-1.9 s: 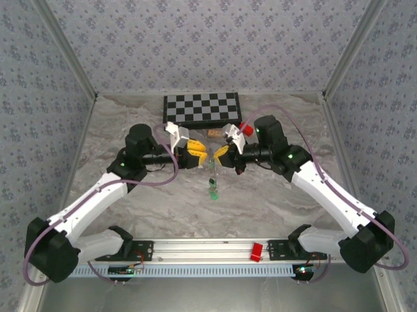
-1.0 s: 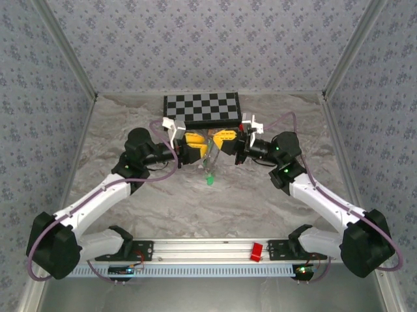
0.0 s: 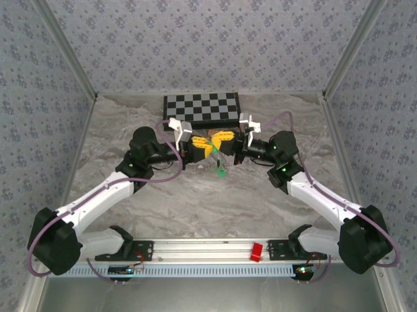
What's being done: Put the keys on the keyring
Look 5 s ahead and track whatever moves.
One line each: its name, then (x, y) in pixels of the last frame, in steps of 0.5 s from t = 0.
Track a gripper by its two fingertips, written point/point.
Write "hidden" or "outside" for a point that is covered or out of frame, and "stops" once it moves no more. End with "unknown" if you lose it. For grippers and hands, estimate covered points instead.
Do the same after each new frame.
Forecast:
large metal keyring with green-tagged keys: (217, 150) (219, 150) (217, 151) (217, 151) (217, 150) (217, 151) (217, 151) (217, 154) (218, 156) (216, 159) (214, 161)
robot's left gripper: (212, 145)/(213, 147) (218, 149)/(218, 152) (217, 149)/(218, 155) (214, 143)/(217, 150) (214, 141)/(216, 146) (211, 142)/(214, 148) (214, 144)/(216, 151) (216, 149)/(216, 149) (215, 150)/(215, 150) (215, 150)/(215, 150) (211, 147)/(212, 147)
robot's right gripper: (213, 138)/(213, 138) (214, 136)/(214, 136) (215, 135)/(215, 135) (215, 135)/(215, 135) (215, 135)/(215, 135) (215, 135)/(215, 135) (215, 136)/(215, 136) (215, 136)/(215, 136) (218, 139)/(218, 139) (217, 144)/(217, 144) (217, 147)/(217, 147)

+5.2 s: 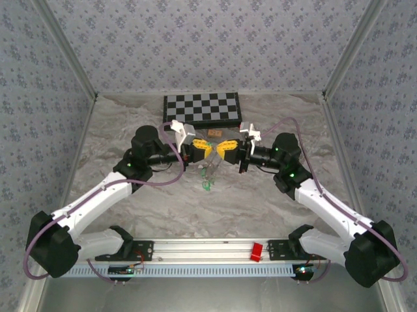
large metal keyring with green-tagged keys: (213, 161) (214, 156) (224, 147) (231, 145) (231, 151) (230, 157) (227, 161) (224, 166) stops
key with green tag: (209, 144) (210, 140) (220, 134) hidden hidden hidden hidden hidden hidden (210, 188) (210, 188)
robot's left gripper: (211, 147)/(211, 147) (210, 144)/(210, 144) (219, 135)/(219, 135) (242, 128)/(242, 128) (241, 148)/(241, 148) (230, 168)/(230, 168) (218, 181)/(218, 181) (213, 183)/(214, 183) (209, 185)/(213, 188) (185, 159)/(198, 165) (125, 152)/(149, 145)
robot's right gripper: (217, 148)/(217, 148) (217, 152)/(223, 139) (228, 153)/(244, 138) (250, 152)/(272, 144) (251, 150)/(273, 144) (250, 149)/(272, 144) (249, 149)/(270, 144) (248, 148)/(269, 144) (247, 149)/(269, 144) (249, 149)/(271, 145) (257, 146)/(281, 146)

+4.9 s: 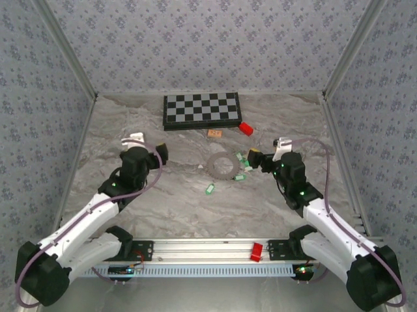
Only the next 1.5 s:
robot's left gripper: (136, 149)/(160, 145) (97, 157)/(120, 146) (101, 158)/(123, 150) (110, 150)/(132, 145)
robot's right gripper: (254, 149)/(276, 148) (268, 148)/(292, 147) (277, 151)/(300, 151) (280, 155)/(303, 156)

